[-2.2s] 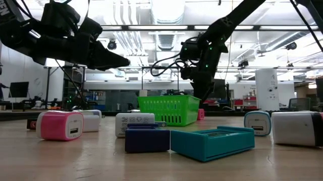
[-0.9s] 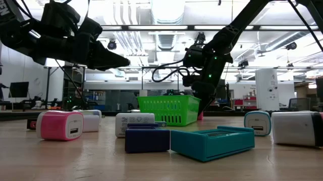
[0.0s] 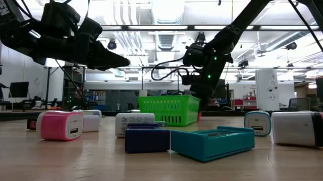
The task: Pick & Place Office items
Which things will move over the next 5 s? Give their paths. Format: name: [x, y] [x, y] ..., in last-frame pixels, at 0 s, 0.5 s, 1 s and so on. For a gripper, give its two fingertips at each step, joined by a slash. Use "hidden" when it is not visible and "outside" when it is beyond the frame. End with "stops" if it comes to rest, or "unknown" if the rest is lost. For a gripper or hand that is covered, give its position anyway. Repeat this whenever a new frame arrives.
small pink charger: [198, 114] [191, 100] [184, 86] [176, 79] [173, 83] [169, 86] [174, 92] hidden hidden hidden hidden
robot's right gripper: [193, 117]/[195, 116] [198, 106]/[200, 106] [187, 81]/[189, 82] [170, 80]/[172, 82] [163, 83]/[165, 84] [166, 89]/[169, 89] [170, 94]/[172, 95] [167, 107]/[169, 108] stops

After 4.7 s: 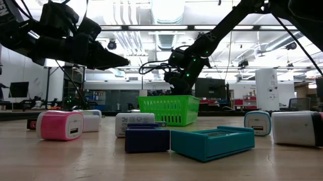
robot's left gripper: [129, 63]/[128, 62] [129, 63]/[127, 62] [129, 63]/[127, 62] [129, 63]/[127, 62] [129, 64]/[128, 62] [124, 56]/[123, 53] [119, 64]/[116, 60] [113, 74]/[109, 70] [124, 87]/[121, 87] [129, 81]/[125, 83] [134, 100]/[129, 104]
robot's right gripper: [168, 108]/[171, 110] [167, 107]/[169, 108] [158, 82]/[160, 84] [161, 72]/[164, 76] [149, 52]/[150, 59] [156, 12]/[153, 23] [190, 5]/[182, 16] [200, 14]/[191, 24] [201, 18]/[193, 27] [205, 26]/[195, 34] [205, 29]/[195, 36]

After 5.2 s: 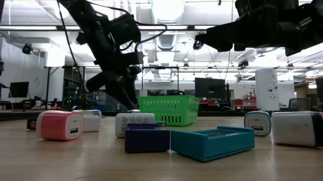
small white charger: [135, 114] [135, 114] [135, 114] [135, 114] [135, 114] [136, 114] [142, 103] [152, 85] [162, 72] [166, 82] [165, 91]
robot's left gripper: [136, 103]/[130, 108] [141, 103]/[135, 107] [141, 107]/[134, 110] [141, 117]/[134, 120] [139, 118]/[135, 120] [136, 119]/[132, 121] [146, 105]/[143, 107] [160, 75]/[159, 75] [164, 73]/[164, 71] [169, 85]/[170, 83] [166, 93]/[167, 92]

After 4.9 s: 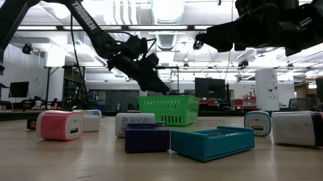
small white charger: [166, 89] [162, 95] hidden hidden hidden hidden hidden hidden hidden hidden hidden
robot's left gripper: [167, 92]/[168, 91] [163, 97]/[164, 96] [162, 99]/[163, 97] [165, 111]/[165, 109] [164, 107]/[165, 105] [165, 104]/[167, 102] [166, 68]/[167, 66] [143, 53]/[140, 50] [124, 52]/[119, 50] [121, 60]/[115, 57] [122, 56]/[115, 53]
robot's right gripper: [206, 31]/[196, 38] [206, 31]/[196, 38] [206, 29]/[196, 36] [205, 28]/[196, 35] [205, 29]/[196, 36] [205, 29]/[196, 36] [205, 31]/[196, 38] [203, 32]/[194, 39] [188, 44]/[184, 50] [174, 48]/[171, 54] [179, 43]/[175, 51]

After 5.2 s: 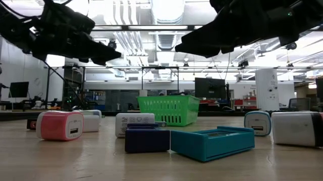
robot's left gripper: [121, 55]/[114, 52] [113, 55]/[107, 51] [109, 54]/[103, 51] stops
robot's right gripper: [181, 41]/[176, 49] [190, 36]/[185, 47] [187, 53]/[176, 69] [222, 32]/[189, 65] [256, 86]/[206, 100] [250, 122]/[201, 121] [248, 123]/[200, 121] [247, 162]/[196, 146] [232, 159]/[200, 148] [231, 160]/[209, 151] [239, 163]/[214, 153]

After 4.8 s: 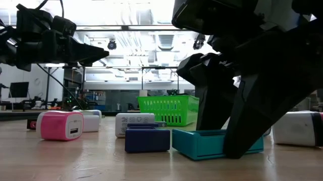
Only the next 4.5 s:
teal battery charger: [217, 143] [217, 142] [181, 116] [142, 80] [99, 24] [118, 30] [117, 42] [140, 62] hidden [163, 77]
dark blue charger: [147, 139] [147, 139] [143, 138] [139, 138] stops
robot's right gripper: [236, 162]/[212, 152] [233, 157]/[209, 147] [198, 138]/[179, 129] [126, 81]/[122, 77] [97, 25]/[99, 30] [113, 29]/[112, 35] [113, 43]/[117, 46] [135, 63]/[142, 64] [152, 74]/[160, 73] [156, 80]/[164, 79]

